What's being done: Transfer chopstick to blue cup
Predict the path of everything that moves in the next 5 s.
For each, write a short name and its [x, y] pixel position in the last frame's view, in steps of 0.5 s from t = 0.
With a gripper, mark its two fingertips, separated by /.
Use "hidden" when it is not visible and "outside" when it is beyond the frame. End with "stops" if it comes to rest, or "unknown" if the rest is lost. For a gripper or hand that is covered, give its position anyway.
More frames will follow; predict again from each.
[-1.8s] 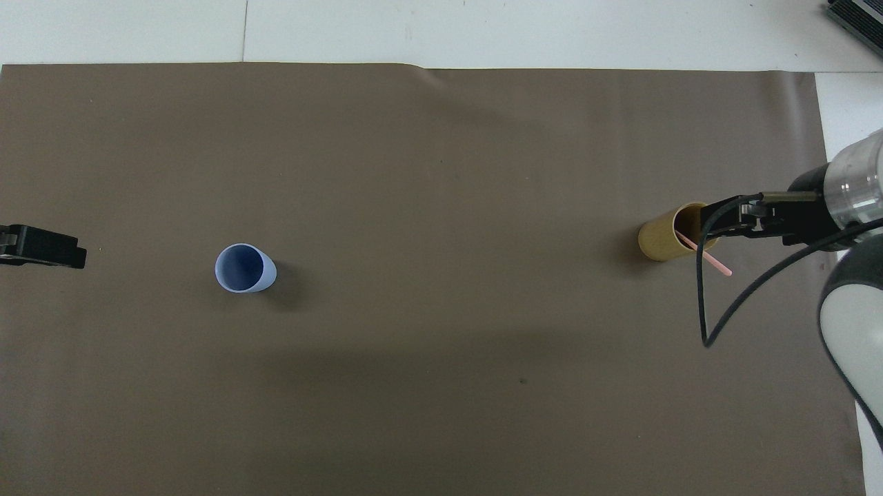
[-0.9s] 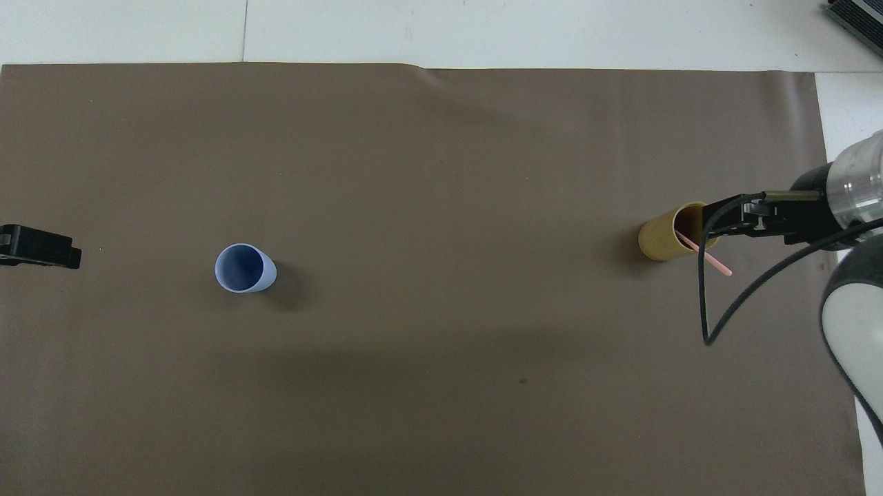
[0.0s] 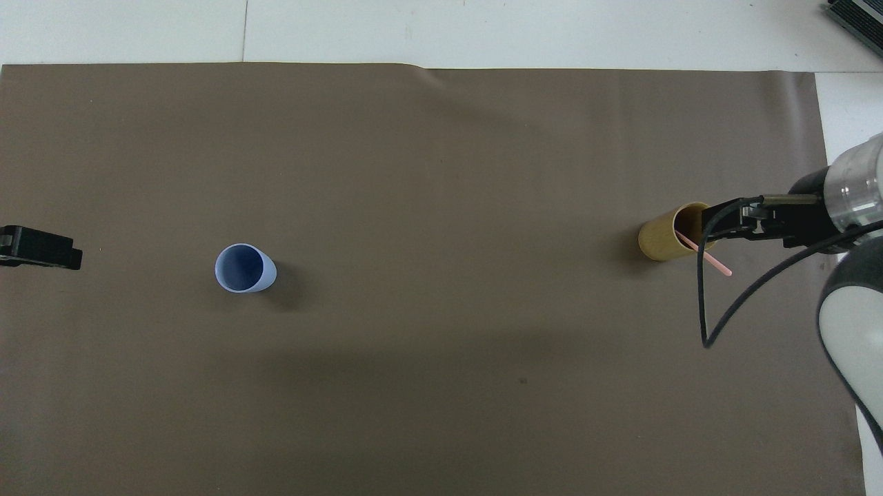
blue cup: [246, 269] [246, 269] [246, 269] [246, 269] [246, 269] [246, 269] [240, 245] [270, 228] [380, 251] [446, 272] [467, 278]
pink chopstick: [700, 249] [700, 249] [700, 249] [700, 249] [700, 249] [700, 249] [698, 248] [698, 247] [699, 246] [710, 241] [724, 237]
robot's left gripper: [75, 261]/outside [118, 263]/[46, 262] [165, 257]/[103, 261] [209, 256]/[154, 266] [240, 258]/[191, 271] [239, 266]/[209, 273] [222, 251]/[220, 252] [226, 225]/[223, 226] [360, 258]/[357, 258] [429, 274]/[426, 274] [446, 282]/[444, 283]
robot's right gripper: [781, 231]/[707, 226] [774, 231]/[704, 226] [754, 248]/[690, 243] [749, 257]/[687, 260] [738, 266]/[681, 269] [732, 257]/[686, 262] [722, 258]/[694, 261] [715, 255]/[705, 256] [714, 255]/[709, 256] [734, 251]/[729, 251] [762, 244]/[756, 244]

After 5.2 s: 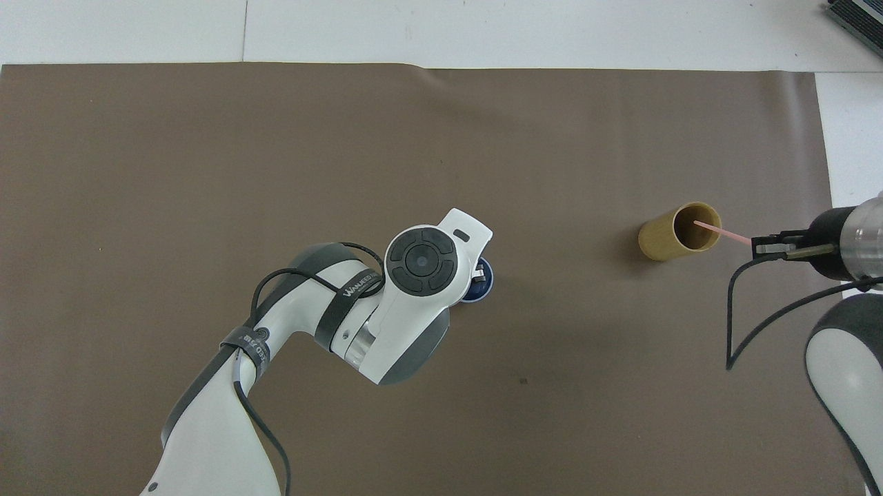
pink chopstick: [730, 236] [741, 259] [711, 270] [637, 276] [546, 283] [505, 293] [488, 299] [475, 290] [479, 291] [470, 309] [470, 309]
robot's left gripper: [448, 281]/[439, 283] [443, 256]/[393, 270] [321, 221]/[262, 236] [194, 220]/[130, 225] [87, 240]/[9, 238] [73, 246]/outside stops
robot's right gripper: [769, 243]/[763, 244] [776, 262]/[769, 262] [736, 271]/[730, 270] [649, 280]/[643, 276] [552, 286]/[548, 281] [505, 304]/[501, 299] [501, 294]/[496, 290] [484, 290]/[479, 287] [493, 288]/[480, 282] [521, 279]/[493, 267] [645, 265]/[588, 255]

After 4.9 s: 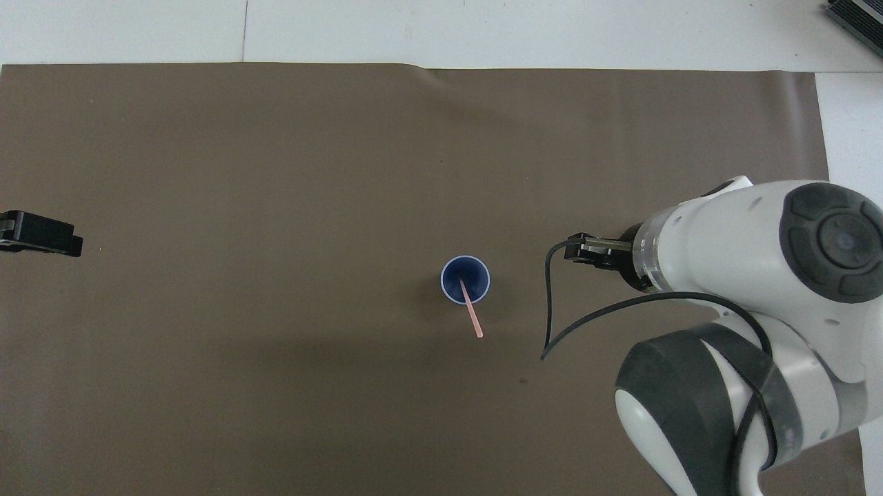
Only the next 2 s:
robot's right gripper: [627, 266]/[579, 256] [717, 248]/[644, 241] [784, 232]/[705, 225] [789, 221]/[711, 222] [789, 227]/[711, 223]

